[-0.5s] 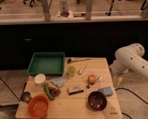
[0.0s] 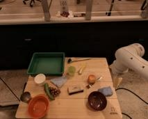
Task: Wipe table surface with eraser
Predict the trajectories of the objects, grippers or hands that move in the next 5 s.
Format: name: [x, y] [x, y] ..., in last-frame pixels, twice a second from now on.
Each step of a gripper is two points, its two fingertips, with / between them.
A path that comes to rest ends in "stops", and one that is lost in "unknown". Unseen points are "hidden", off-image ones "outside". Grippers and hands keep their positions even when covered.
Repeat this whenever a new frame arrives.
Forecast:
robot's right gripper: [115, 86]/[111, 70] [115, 86]/[111, 70] [115, 86]/[111, 70] [112, 90]/[107, 72] [109, 92]/[103, 74] [106, 94]/[99, 76] [101, 95]/[93, 78] [95, 95]/[87, 79] [91, 95]/[82, 79] [89, 95]/[80, 80] [87, 95]/[79, 81]

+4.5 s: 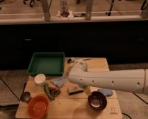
whiteboard eraser with black felt: [75, 90] [75, 90] [75, 91] [75, 91] [75, 92] [74, 92] [74, 93] [74, 93] [74, 94] [74, 95] [73, 95]
robot's right gripper: [89, 95]/[80, 80] [87, 95]/[79, 81] [86, 95]/[78, 81] [85, 95]/[77, 81] [85, 95]/[76, 82] [83, 95]/[75, 82] [82, 95]/[74, 84] [80, 94]/[75, 86] [76, 93]/[75, 91] [75, 95]/[74, 93] [75, 96]/[74, 94]

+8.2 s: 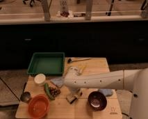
whiteboard eraser with black felt: [74, 96] [76, 94] [78, 91] [75, 88] [70, 89] [67, 94] [71, 96] [77, 94] [76, 92] [72, 91] [68, 91]
robot's right gripper: [75, 96]/[74, 95] [77, 94]/[76, 93] [79, 91]/[78, 90] [76, 87]/[75, 86] [70, 87]/[68, 86] [68, 94]/[66, 93] [72, 96]/[71, 95] [78, 94]/[77, 93] [79, 88]/[78, 87] [73, 87]/[72, 86] [68, 89]/[67, 89]

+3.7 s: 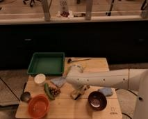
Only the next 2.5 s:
whiteboard eraser with black felt: [78, 92] [74, 91] [70, 91] [67, 91] [71, 98] [77, 95]
robot's right gripper: [79, 92]/[78, 90] [78, 87]/[77, 86] [71, 87]/[69, 86] [67, 92]/[66, 91] [71, 97]/[70, 97] [78, 95]/[77, 94]

